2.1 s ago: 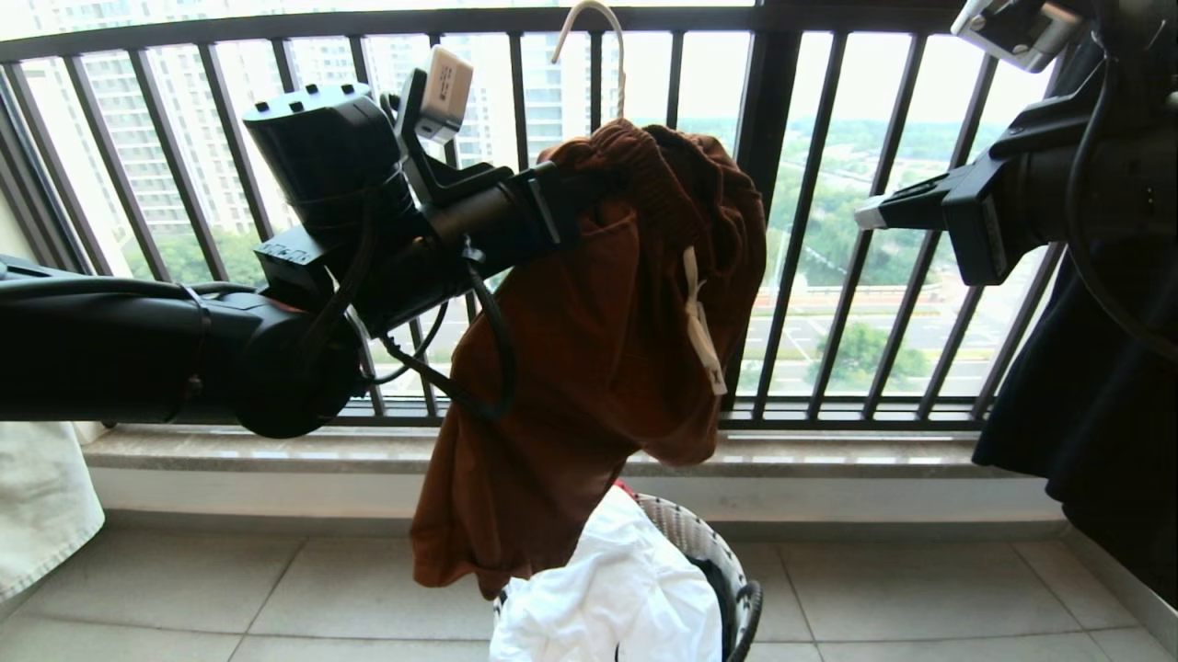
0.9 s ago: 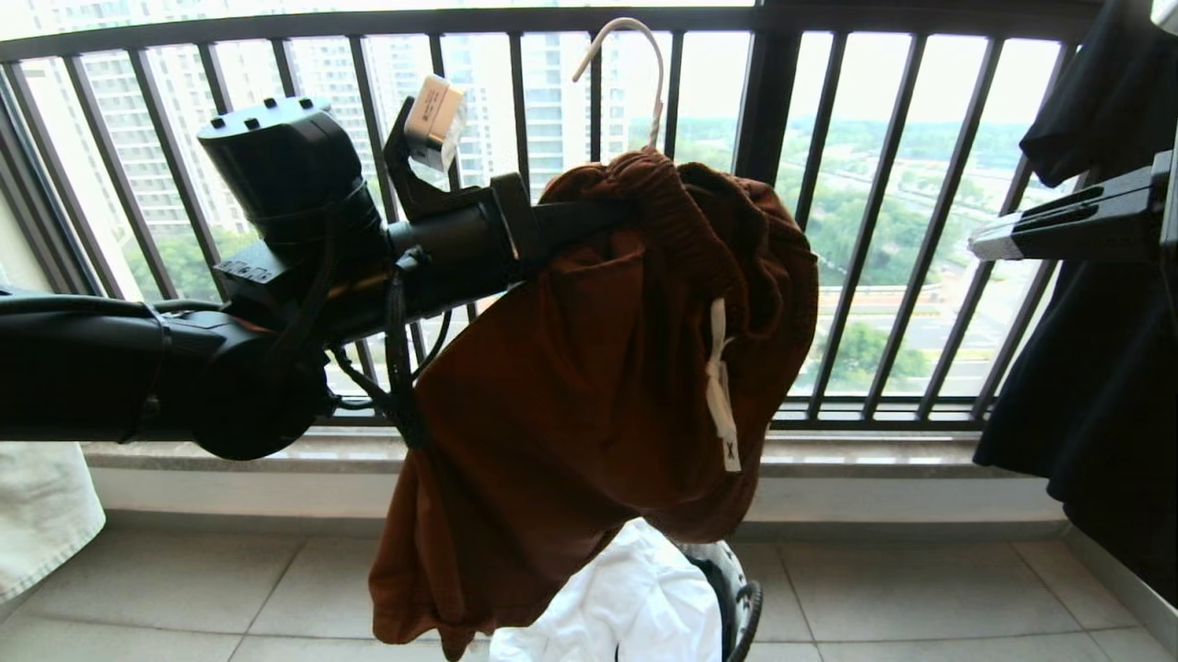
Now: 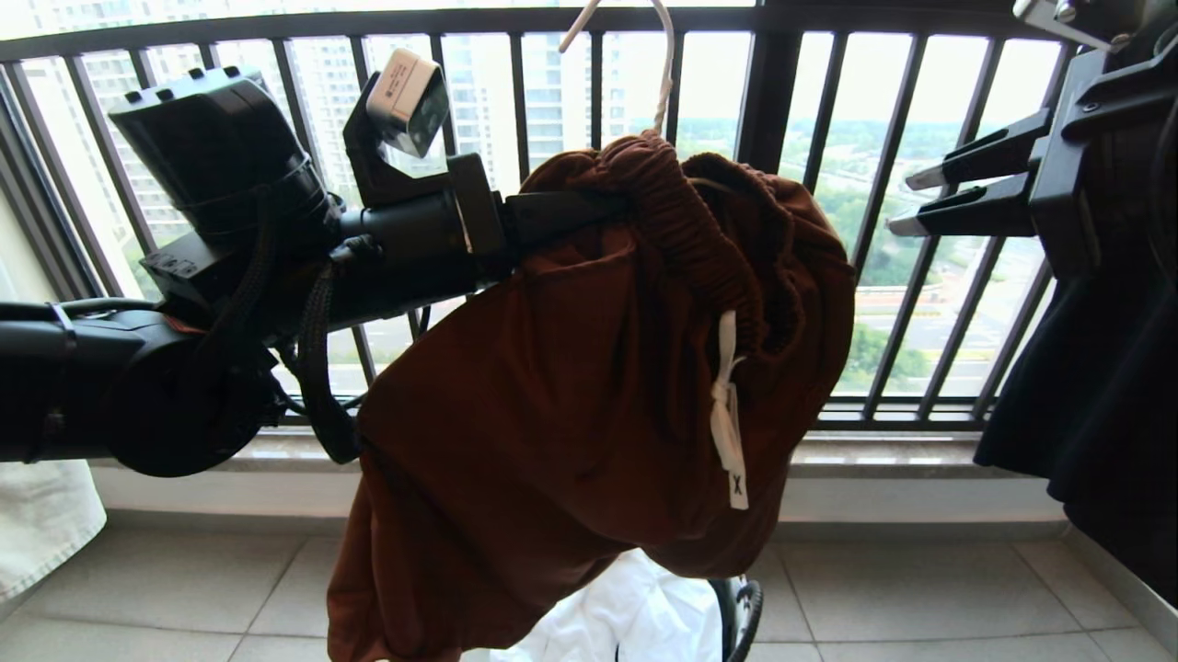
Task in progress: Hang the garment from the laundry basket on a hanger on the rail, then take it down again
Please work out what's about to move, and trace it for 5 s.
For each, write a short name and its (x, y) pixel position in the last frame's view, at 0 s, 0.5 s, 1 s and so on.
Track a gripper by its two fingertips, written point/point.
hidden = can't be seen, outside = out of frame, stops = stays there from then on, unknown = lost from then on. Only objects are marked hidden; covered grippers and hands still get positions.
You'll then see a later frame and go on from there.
brown shorts: (589, 401) (603, 422) (601, 410) (600, 411) (604, 423) (604, 426) (607, 436) (619, 441) (675, 415) (713, 392) (724, 378)
white wire hanger: (626, 213) (633, 220) (633, 221) (630, 215) (633, 213) (633, 216) (627, 214) (635, 219) (679, 201) (712, 177) (720, 157)
robot's left gripper: (621, 194)/(624, 189) (628, 205)/(631, 200) (634, 205)/(637, 200) (630, 197)/(633, 191) (633, 204)/(635, 199) (633, 211)/(635, 206) (627, 206)/(629, 201) (620, 229)/(634, 206) (564, 193)/(577, 154) (535, 170)/(545, 120) (492, 124)/(494, 95)
robot's right gripper: (894, 225)/(911, 188) (862, 270)/(893, 185) (803, 281)/(834, 183) (753, 323)/(767, 216) (732, 324)/(744, 218) (733, 280)/(736, 255) (726, 273)/(727, 264) (734, 266)/(734, 257) (761, 249)/(762, 240) (777, 230)/(779, 223) (780, 224)/(782, 217)

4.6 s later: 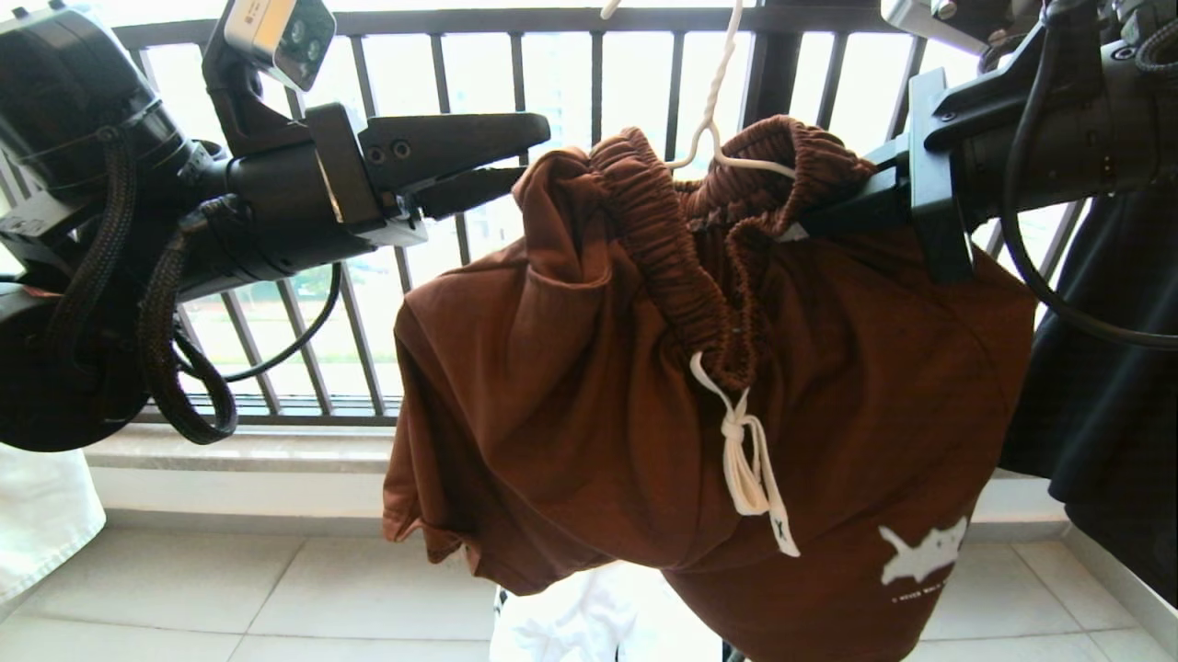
brown shorts: (714, 390) (727, 375) (743, 368) (763, 368) (781, 387) (797, 422) (812, 435) (826, 437) (832, 441) (892, 465) (911, 482)
white wire hanger: (714, 173) (722, 153) (737, 149) (758, 159) (778, 189) (788, 232) (800, 244) (812, 241) (820, 239) (872, 281) (917, 304)
robot's left gripper: (531, 166)/(541, 115) (478, 107)/(479, 89) (420, 121)/(420, 119) (329, 135)/(329, 132) (384, 216)/(386, 215) (403, 246)/(406, 246) (411, 253)/(414, 253) (409, 244)/(412, 244) (409, 245)/(413, 245) (417, 265)/(420, 265) (428, 280)/(432, 281)
robot's right gripper: (776, 226)/(778, 218) (781, 223)/(783, 215) (772, 168)/(776, 163) (780, 207)/(784, 204) (800, 228)/(805, 227) (802, 270)/(807, 268) (814, 277)/(819, 275) (826, 270)/(831, 268) (835, 269)/(840, 267) (881, 321)/(886, 318) (950, 361)/(954, 356)

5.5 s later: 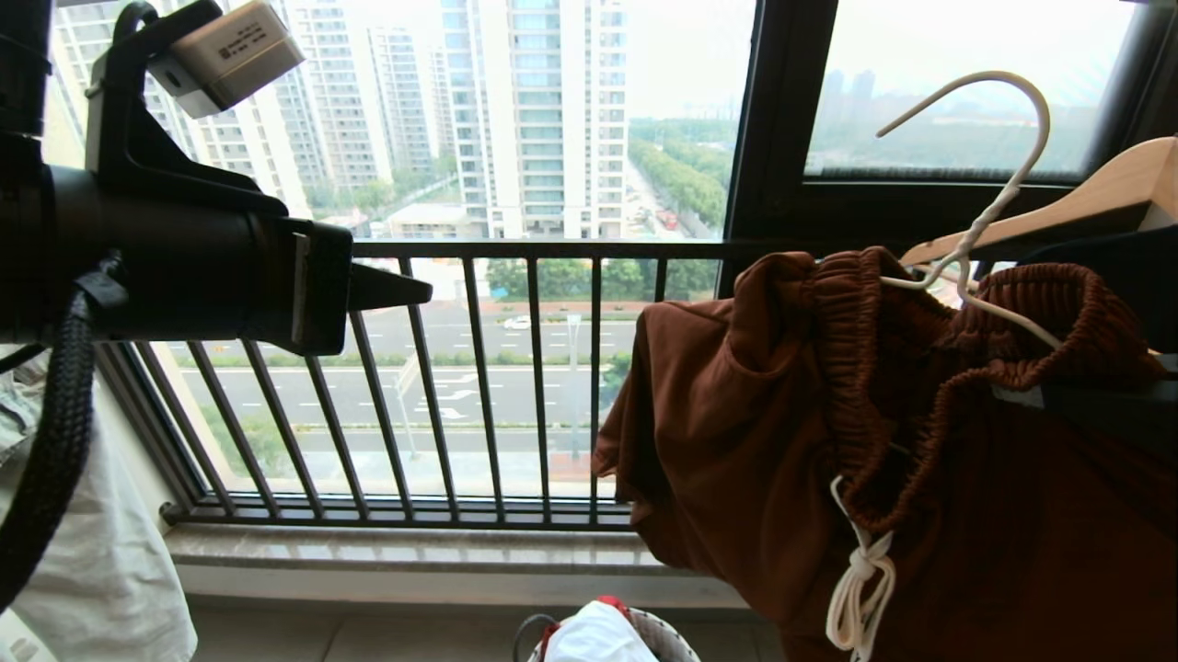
brown shorts: (913, 487) (911, 486) (911, 487) (894, 507) (864, 514) (820, 486) (768, 452) (738, 439) (730, 445) (723, 451) (709, 454)
white wire hanger: (946, 313) (950, 309) (950, 313) (925, 346) (876, 358) (802, 311) (734, 253) (696, 235) (684, 247) (679, 262) (671, 273)
robot's left gripper: (425, 282)/(429, 282) (423, 278)/(427, 279) (418, 270)/(422, 271) (414, 262)/(418, 262) (398, 244)/(402, 245) (387, 232)/(391, 232) (320, 177)/(324, 177) (265, 135)/(269, 134) (245, 123)/(249, 122) (235, 118)/(239, 117) (242, 128)/(246, 127)
robot's right gripper: (998, 379)/(1002, 373) (1004, 377)/(1008, 370) (1002, 382)/(1006, 375) (984, 412)/(987, 404) (948, 441)/(951, 432) (851, 389)/(854, 382) (748, 314)/(754, 309) (708, 286)/(715, 282) (700, 291)/(707, 287) (690, 313)/(696, 309) (683, 319)/(700, 309)

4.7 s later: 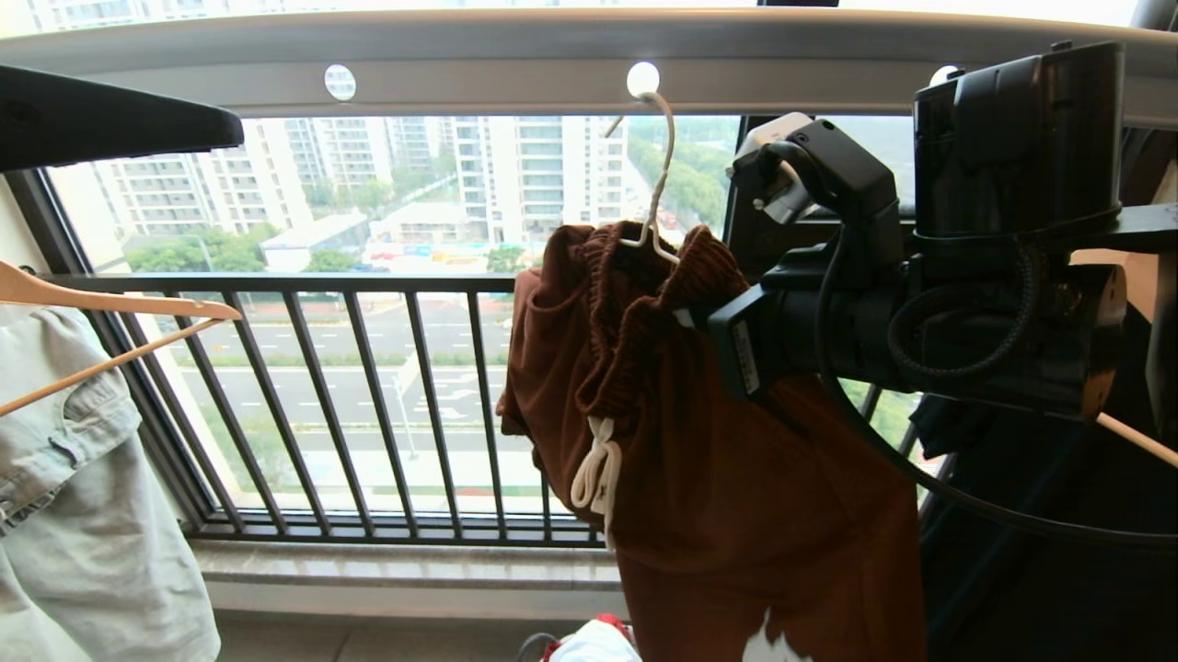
brown shorts: (718, 452) (702, 456) (679, 459) (651, 457) (645, 454) (648, 451) (648, 448) (648, 446) (635, 445) (622, 450) (635, 451)
white wire hanger: (677, 269) (665, 276) (648, 281) (624, 281) (624, 275) (630, 271) (632, 270) (633, 269) (620, 269) stops
robot's left gripper: (235, 119)/(239, 117) (248, 133)/(252, 132) (252, 135)/(255, 134) (271, 145)/(275, 144) (285, 155)/(289, 154) (286, 156)/(290, 155) (282, 154)/(286, 153) (283, 155)/(287, 155) (294, 163)/(298, 162) (311, 180)/(315, 180) (346, 312)/(351, 313)
robot's right gripper: (688, 314)/(694, 310) (672, 330)/(716, 302) (664, 375)/(740, 316) (726, 455)/(808, 366) (783, 405)/(824, 361) (732, 357)/(747, 342) (733, 404)/(794, 337) (678, 394)/(750, 323) (684, 374)/(717, 339) (685, 368)/(689, 362) (700, 355)/(705, 350)

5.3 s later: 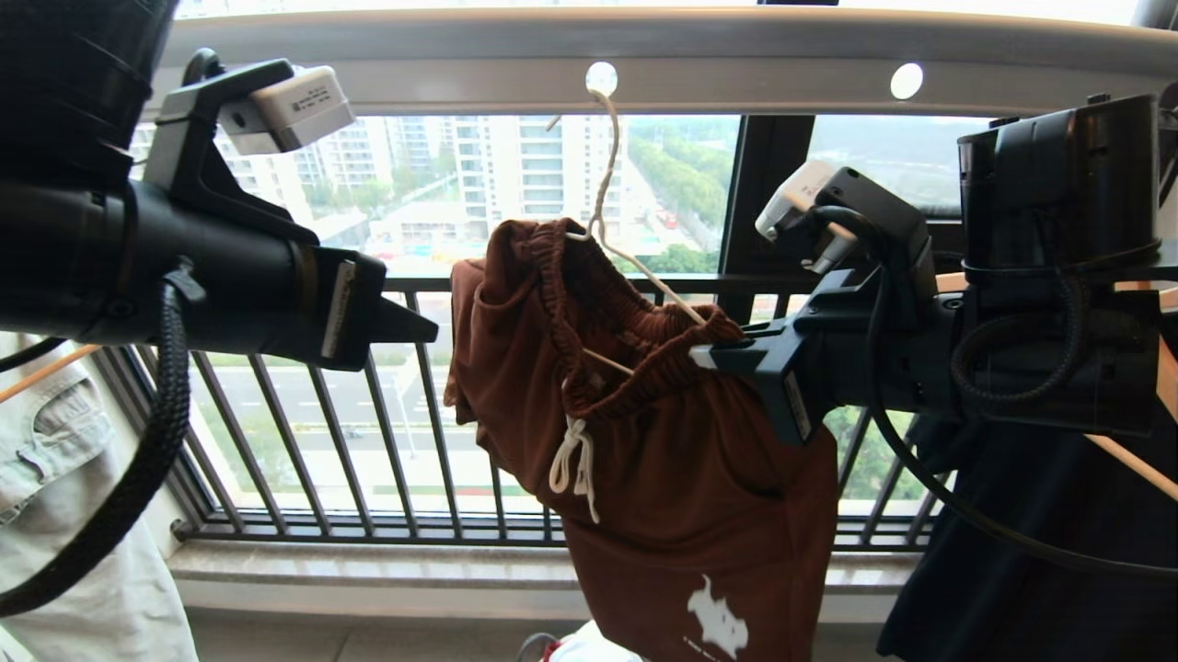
brown shorts: (652, 449) (659, 449) (668, 448) (671, 444) (668, 444) (673, 449) (675, 451) (677, 452) (679, 454) (664, 456) (652, 460)
robot's left gripper: (406, 318)/(440, 324) (493, 282)/(570, 290) (501, 260)/(578, 268) (540, 254)/(544, 254) (503, 235)/(507, 235) (508, 236)/(512, 235) (500, 232)/(517, 231) (470, 237)/(539, 233) (459, 237)/(545, 234) (460, 230)/(465, 230) (376, 277)/(380, 277)
robot's right gripper: (703, 353)/(707, 348) (711, 335)/(716, 330) (712, 328)/(717, 323) (715, 325)/(719, 321) (720, 325)/(725, 320) (725, 323)/(729, 318) (725, 323)/(729, 319) (725, 323)/(729, 319) (725, 322)/(729, 318) (715, 348)/(751, 310) (818, 357)/(878, 278)

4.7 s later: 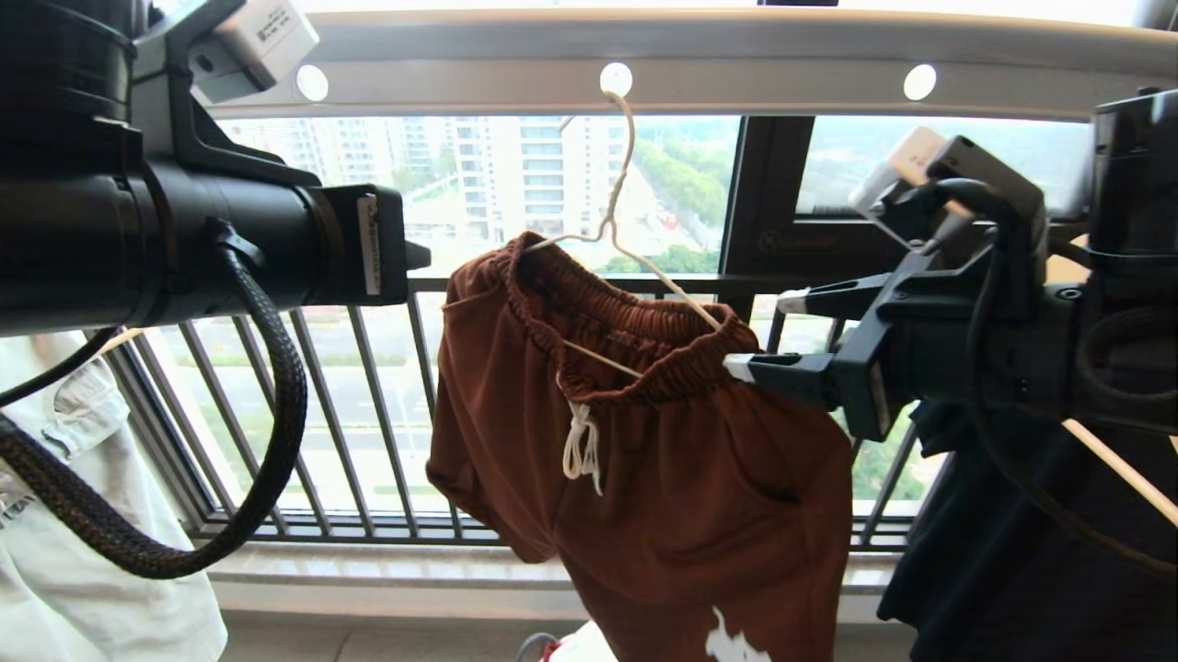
brown shorts: (648, 456) (658, 464) (692, 474) (648, 467) (651, 459) (670, 456) (667, 462) (687, 469) (681, 468) (655, 463) (655, 456)
white wire hanger: (630, 265) (646, 269) (666, 276) (637, 272) (635, 266) (644, 263) (647, 269) (659, 279) (654, 280) (633, 272) (633, 267)
robot's left gripper: (423, 249)/(428, 249) (322, 295)/(326, 295) (60, 321)/(64, 320) outside outside outside outside stops
robot's right gripper: (736, 363)/(785, 307) (983, 381)/(1020, 309) outside outside outside outside outside stops

